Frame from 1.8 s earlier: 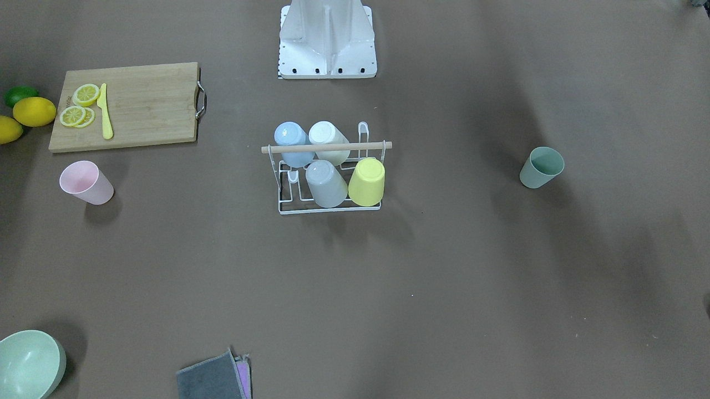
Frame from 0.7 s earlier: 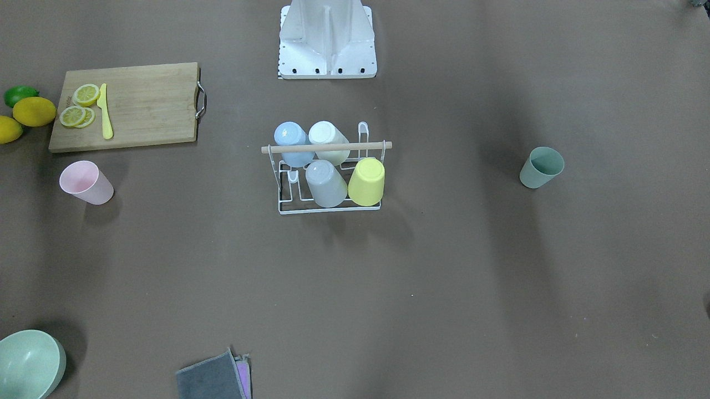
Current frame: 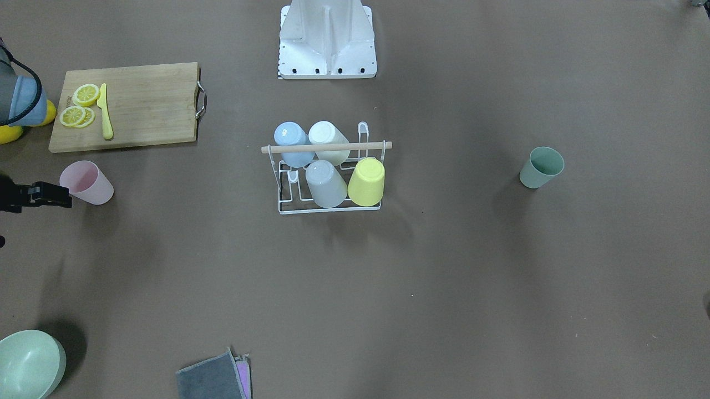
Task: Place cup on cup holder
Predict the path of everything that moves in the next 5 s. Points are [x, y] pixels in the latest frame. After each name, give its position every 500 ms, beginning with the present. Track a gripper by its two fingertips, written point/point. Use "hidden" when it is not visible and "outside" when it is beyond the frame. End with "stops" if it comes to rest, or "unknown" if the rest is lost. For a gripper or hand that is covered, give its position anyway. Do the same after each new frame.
robot's left gripper: outside outside outside [704, 225]/[663, 238] [639, 226]/[602, 237] [587, 212]/[551, 221] [570, 200]/[535, 208] [568, 187]/[534, 195] [562, 181]/[528, 189] [552, 177]/[519, 185] [549, 175]/[516, 182]
robot's right gripper: [69, 204]/[22, 209] [78, 208]/[32, 216] [83, 216]/[37, 222] [95, 213]/[51, 217] [104, 206]/[62, 212] [105, 201]/[63, 207] [104, 197]/[63, 202] [105, 195]/[64, 200] [107, 194]/[67, 199] [110, 194]/[71, 198] [115, 191]/[77, 196]

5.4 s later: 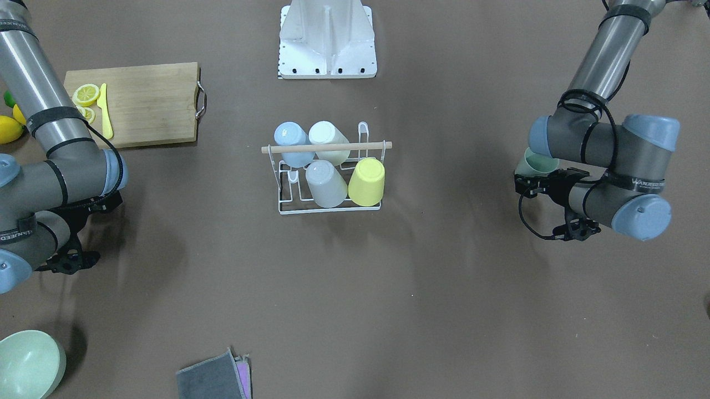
pink cup: hidden hidden hidden hidden hidden [121, 206] [133, 204] [150, 201] [164, 199] [170, 198] [190, 189]
green cup: [537, 165] [535, 161] [550, 163] [568, 168] [617, 199] [667, 232] [637, 224] [580, 202] [513, 172] [427, 123] [405, 113]
robot's left gripper: [542, 171]/[514, 178] [538, 169]/[515, 174] [548, 170]/[525, 176] [595, 187]/[573, 195] [647, 214]/[625, 221] [695, 258]/[672, 263] outside/[691, 292] [666, 282]/[638, 257] [541, 193]/[506, 156] [443, 142]/[411, 113] [404, 121]/[374, 96]
robot's right gripper: [115, 188]/[79, 193] [113, 184]/[81, 188] [111, 183]/[82, 187] [109, 189]/[81, 196] [131, 203]/[108, 213] [143, 207]/[124, 218] [154, 204]/[137, 218] [173, 198]/[163, 215] [176, 193]/[176, 218] [174, 184]/[185, 222] [176, 171]/[190, 217]

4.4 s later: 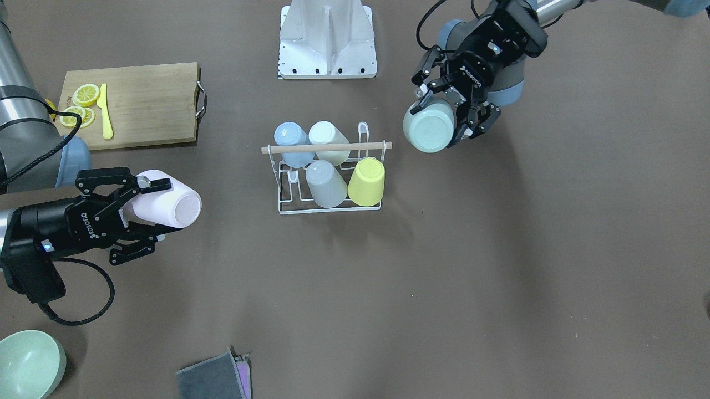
pink cup: [167, 199] [187, 191] [207, 182] [228, 176] [253, 175] [267, 172] [274, 169] [282, 166] [286, 164] stops
green cup: [430, 124] [408, 114] [385, 105] [374, 108] [373, 123] [372, 129] [369, 127] stops
robot's left gripper: [453, 147]/[420, 116] [407, 123]/[377, 97] [392, 114]/[363, 90] [389, 124]/[359, 101] [391, 142]/[361, 123] [384, 141]/[354, 121] [381, 139]/[351, 120] stops
robot's right gripper: [174, 185]/[184, 222] [174, 175]/[188, 220] [204, 152]/[217, 194] [236, 152]/[246, 188] [257, 152]/[267, 185] [275, 147]/[285, 177] [283, 145]/[295, 173] [286, 144]/[298, 172] stops

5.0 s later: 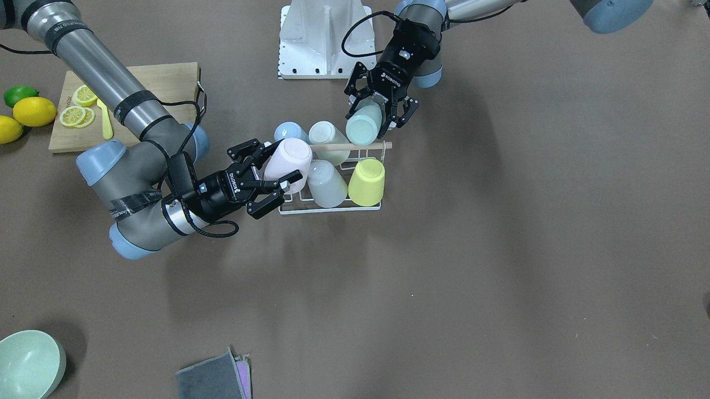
pink cup: [287, 165] [288, 170] [289, 174] [291, 181] [293, 189] stops
green cup: [365, 123] [364, 129] [363, 135] stops
robot's left gripper: [377, 138]/[348, 120] [381, 138]/[346, 117] [398, 136]/[356, 110] [469, 137]/[415, 105] [584, 179]/[516, 157] [697, 247]/[631, 243] outside/[702, 242] outside outside outside outside/[709, 140]
robot's right gripper: [289, 144]/[301, 172] [290, 145]/[301, 173] [289, 146]/[301, 174] [283, 143]/[299, 181] [276, 148]/[291, 188] [250, 155]/[269, 205] [227, 182]/[239, 233] [222, 191]/[217, 223] [218, 176]/[199, 189] [197, 159]/[168, 161] [137, 172]/[100, 187]

